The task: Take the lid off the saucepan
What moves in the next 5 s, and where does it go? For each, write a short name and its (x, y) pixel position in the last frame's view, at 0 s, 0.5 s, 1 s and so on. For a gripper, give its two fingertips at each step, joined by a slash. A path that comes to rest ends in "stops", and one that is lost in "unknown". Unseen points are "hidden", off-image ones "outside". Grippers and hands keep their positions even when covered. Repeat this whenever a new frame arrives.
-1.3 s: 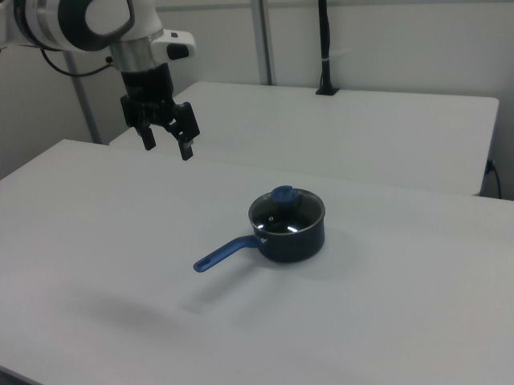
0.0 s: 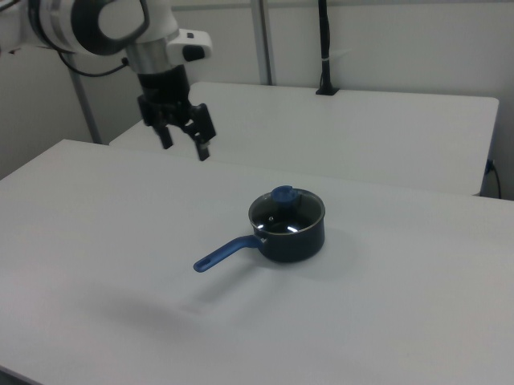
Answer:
glass lid with blue knob: (287, 210) (287, 210) (287, 210) (287, 210) (289, 211) (290, 212) (291, 202) (226, 204) (150, 208) (145, 234) (146, 261)
gripper: (205, 158)/(172, 148) (272, 177)/(246, 163) (289, 202)/(268, 186) (293, 210)/(273, 194) (298, 204)/(285, 191) (298, 203)/(286, 191) (300, 191)/(288, 179) (249, 171)/(235, 161) (160, 190)/(145, 184) (147, 252)/(129, 248) (150, 264)/(129, 261)

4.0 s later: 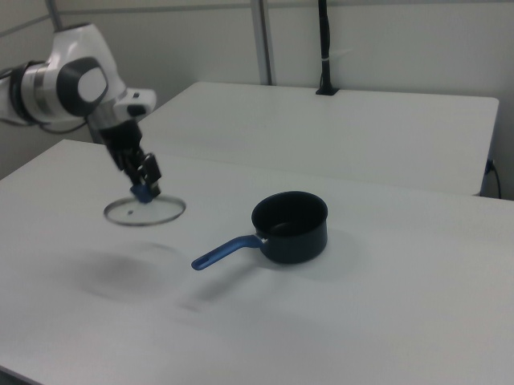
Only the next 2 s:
glass lid with blue knob: (145, 209) (145, 236) (146, 263) (147, 286) (147, 286)
gripper: (157, 195)/(141, 189) (148, 255)/(129, 250) (150, 265)/(130, 261) (157, 251)/(129, 246) (181, 175)/(155, 165)

